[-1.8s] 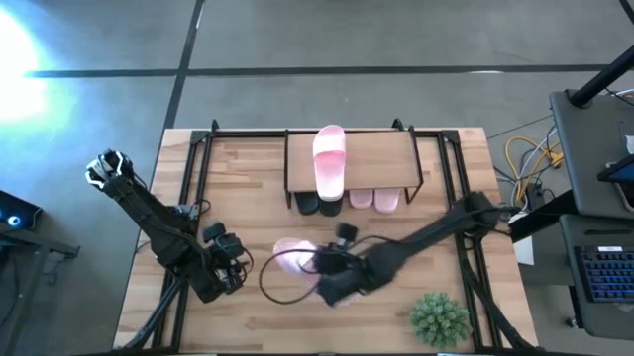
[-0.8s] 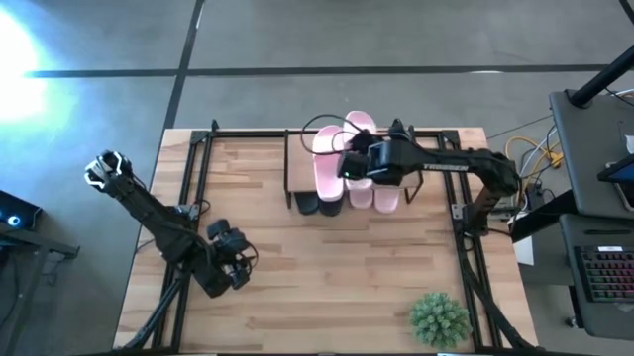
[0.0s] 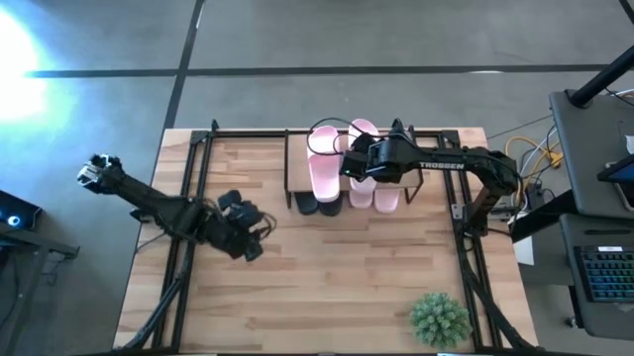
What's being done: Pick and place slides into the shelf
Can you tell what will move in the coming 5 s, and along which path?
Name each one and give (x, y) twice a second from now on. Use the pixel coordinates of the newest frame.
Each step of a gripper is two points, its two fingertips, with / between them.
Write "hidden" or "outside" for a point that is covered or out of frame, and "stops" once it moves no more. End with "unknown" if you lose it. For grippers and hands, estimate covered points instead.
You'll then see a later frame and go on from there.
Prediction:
pink slide sandal: (324, 163) (324, 163) (324, 163) (330, 162) stops
robot's left gripper: (263, 216)/(268, 226) (282, 182)/(286, 193) (297, 159)/(297, 160) (308, 158)/(308, 158) (316, 156)/(316, 156) (287, 156)/(287, 156) (286, 167)/(286, 167) (287, 167)/(287, 167) (293, 167)/(293, 167) (305, 165)/(305, 165) (304, 164)/(304, 164)
robot's right gripper: (374, 149)/(377, 146) (379, 156)/(390, 149) (394, 151)/(397, 150) (392, 154)/(392, 154) (392, 158)/(392, 158) (406, 166)/(407, 166) (400, 147)/(400, 147) (386, 147)/(386, 146) (385, 147)/(386, 147) (390, 124)/(390, 124) (369, 114)/(369, 114)

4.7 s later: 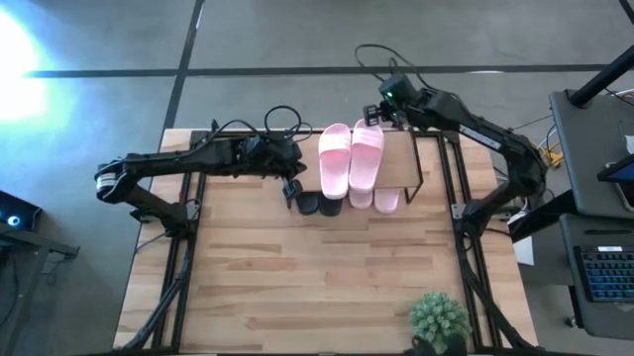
robot's left gripper: (305, 165)/(305, 165) (303, 165)/(303, 165) (303, 164)/(303, 164) (293, 176)/(293, 176) (274, 191)/(274, 191) (244, 187)/(244, 187) (234, 209)/(234, 209) (246, 220)/(246, 220) stops
robot's right gripper: (383, 109)/(384, 109) (359, 122)/(360, 122) (354, 134)/(354, 134) (370, 113)/(370, 113) (387, 178)/(387, 177) (424, 190)/(424, 189) (423, 203)/(423, 203) (408, 212)/(407, 211) (402, 215)/(402, 215) stops

